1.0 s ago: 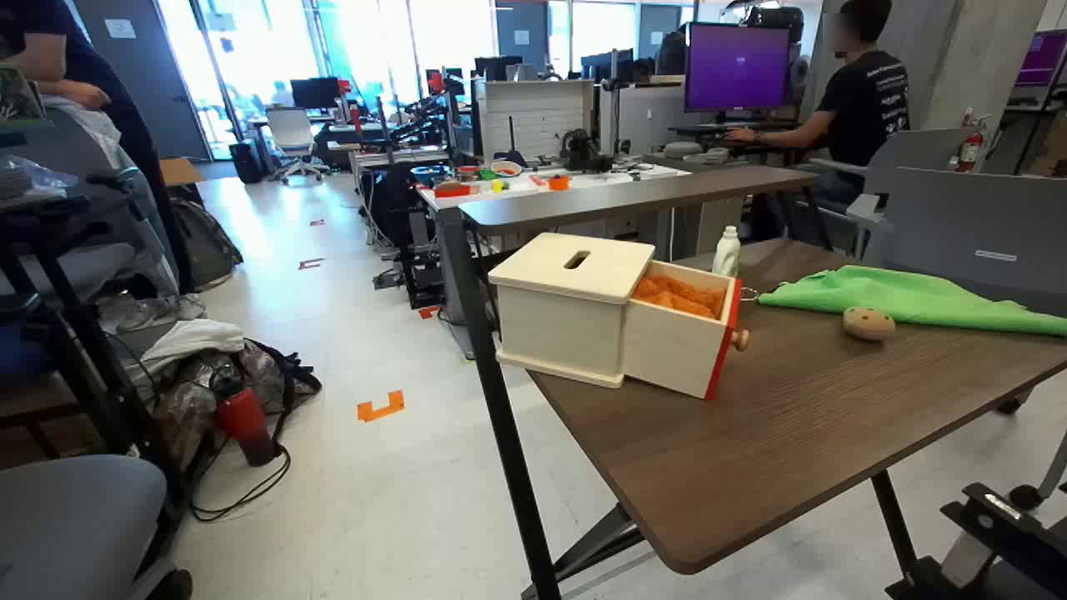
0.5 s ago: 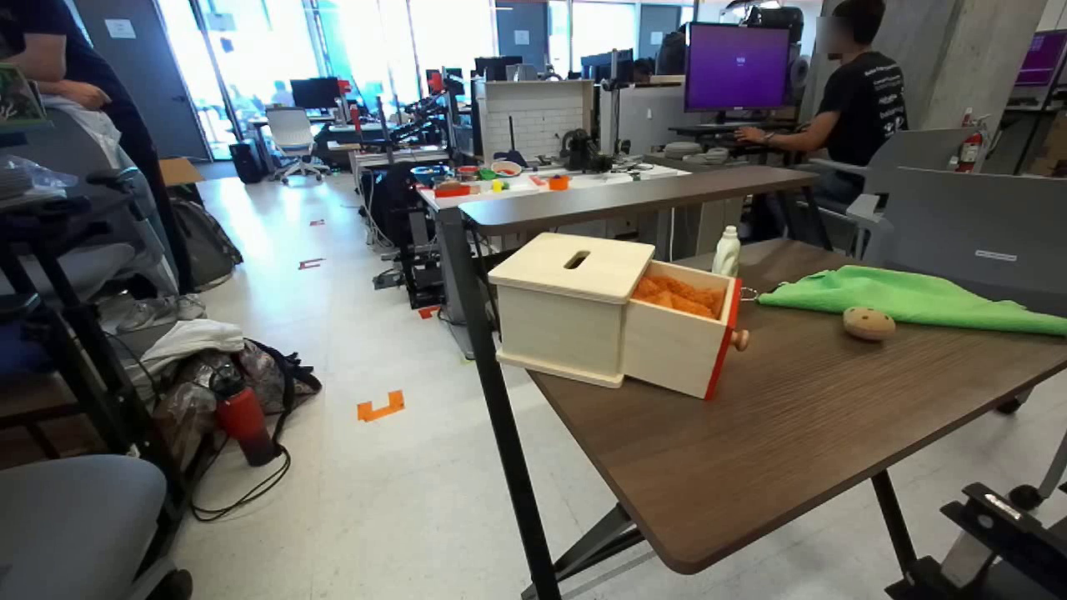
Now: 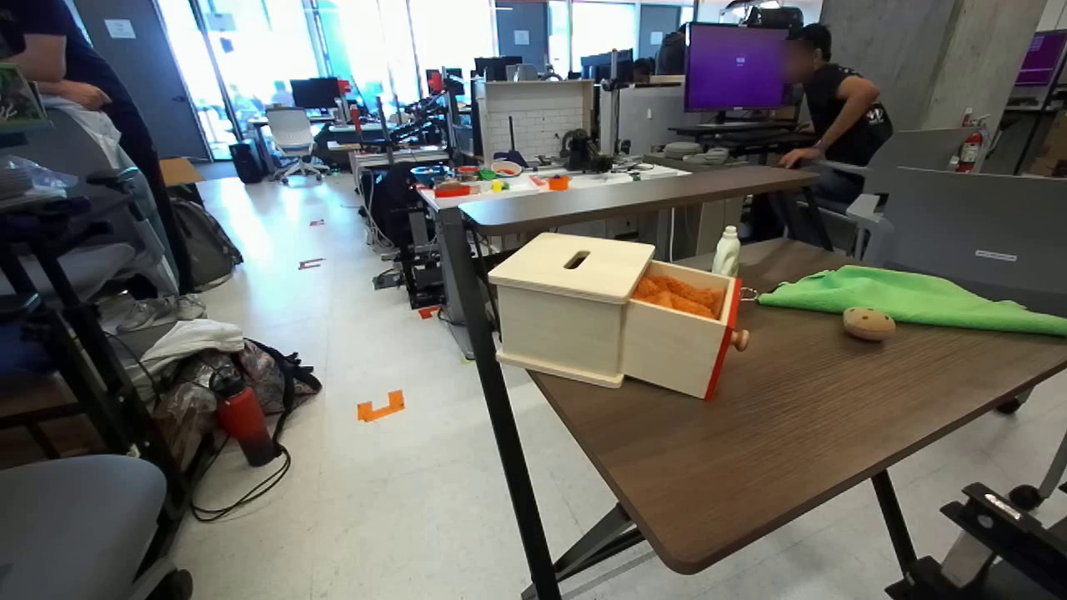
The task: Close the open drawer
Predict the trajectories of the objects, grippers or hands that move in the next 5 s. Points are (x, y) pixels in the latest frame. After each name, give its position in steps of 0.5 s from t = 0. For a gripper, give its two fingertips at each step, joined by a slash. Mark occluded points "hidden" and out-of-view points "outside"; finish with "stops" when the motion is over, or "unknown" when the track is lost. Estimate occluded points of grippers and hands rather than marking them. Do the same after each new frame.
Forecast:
wooden drawer with red front: (682, 328) (682, 328) (682, 328) (682, 328) (682, 328) (682, 328) (679, 328) (674, 327) (647, 320) (602, 313) (585, 310)
gripper: outside outside outside outside outside/(990, 300) (881, 327)/(834, 362) (794, 346)/(779, 386) (745, 346)/(739, 386) (706, 340)/(697, 376) (667, 327)/(653, 359) (650, 328)/(633, 359)

